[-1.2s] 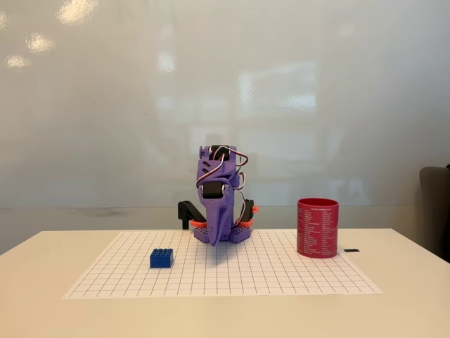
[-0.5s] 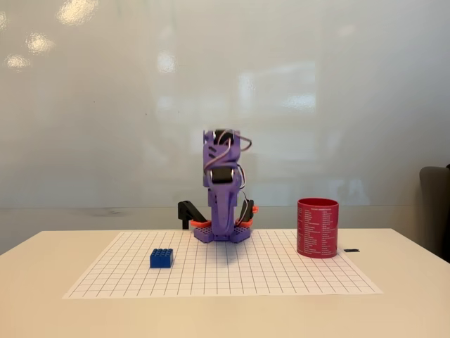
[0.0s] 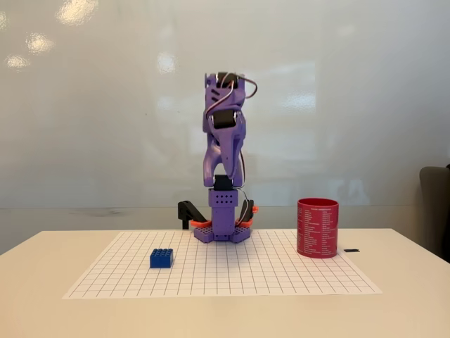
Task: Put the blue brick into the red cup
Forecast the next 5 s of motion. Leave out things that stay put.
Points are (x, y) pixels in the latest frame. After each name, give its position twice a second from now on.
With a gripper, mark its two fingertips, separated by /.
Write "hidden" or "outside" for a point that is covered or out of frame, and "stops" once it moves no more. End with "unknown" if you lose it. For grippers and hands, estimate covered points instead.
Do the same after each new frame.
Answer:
blue brick: (162, 258) (162, 258) (162, 258) (162, 258) (162, 258) (162, 258) (163, 258) (165, 258) (166, 259) (178, 196) (205, 133)
gripper: (231, 179)/(231, 179) (205, 220)/(205, 220) (162, 238)/(162, 238) (168, 238)/(165, 238) (178, 242)/(163, 243) (190, 244)/(142, 251) (187, 255)/(143, 262) (185, 260)/(160, 264) (179, 262)/(164, 264) (166, 222)/(150, 222) (205, 144)/(190, 135)

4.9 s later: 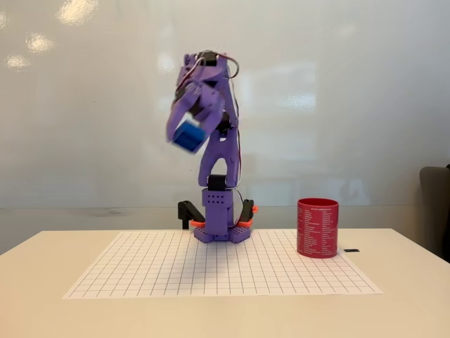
blue brick: (189, 137) (291, 126) (319, 177) (320, 175) hidden hidden hidden hidden hidden hidden hidden
gripper: (194, 153)/(179, 145) (305, 145)/(308, 136) (311, 191)/(321, 188) (312, 187)/(324, 185) (311, 192)/(333, 189) (312, 194)/(329, 191) (316, 191)/(316, 191) (249, 147)/(249, 147) (222, 138)/(222, 138) (221, 212)/(221, 212) (221, 248)/(221, 248)

